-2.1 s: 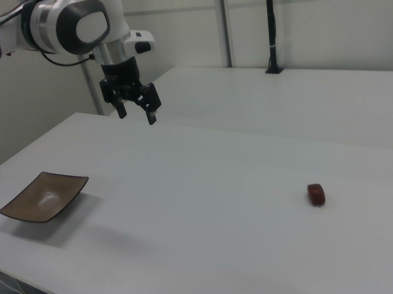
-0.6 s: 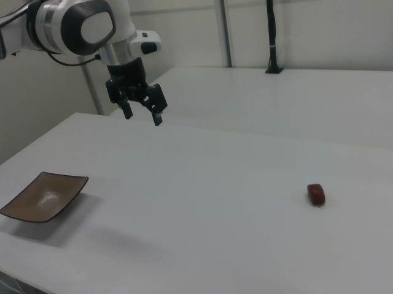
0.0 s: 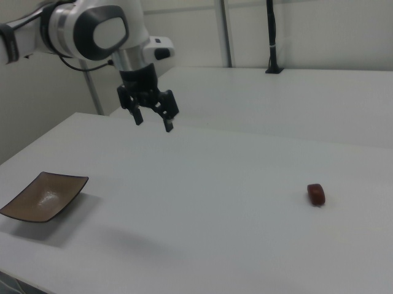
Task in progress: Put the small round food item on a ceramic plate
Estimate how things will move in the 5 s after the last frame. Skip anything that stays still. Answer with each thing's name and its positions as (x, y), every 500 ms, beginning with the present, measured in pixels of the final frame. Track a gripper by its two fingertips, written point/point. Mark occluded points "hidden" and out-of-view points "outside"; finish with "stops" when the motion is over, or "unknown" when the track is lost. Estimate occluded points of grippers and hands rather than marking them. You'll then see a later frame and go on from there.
gripper: (170, 131)/(143, 125) (211, 132)/(182, 126) (265, 136)/(234, 132) (305, 144)/(271, 145) (319, 163)/(286, 166) (325, 180)/(293, 182) (330, 181)/(298, 184) (331, 184)/(299, 186) (332, 187)/(300, 188) (332, 188)/(300, 190) (330, 192)/(309, 193)

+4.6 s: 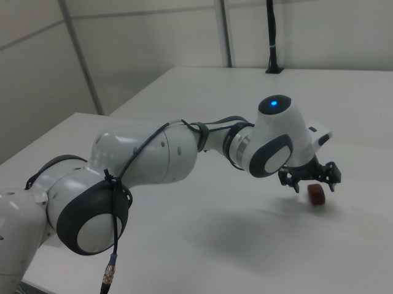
small reddish-brown food item: (316, 194) (317, 193) (307, 188) (242, 158) (176, 129) (126, 127) (87, 150) (48, 173) (42, 185) (45, 195) (46, 200)
gripper: (332, 189)/(300, 191) (329, 193)/(310, 194) (326, 189)/(314, 190) (296, 153)/(283, 154) (193, 121)/(180, 121) (106, 122)/(95, 122) (49, 143)/(40, 142) (46, 174)/(38, 173) (53, 191)/(46, 190) (55, 195)/(43, 193) (67, 162)/(51, 158)

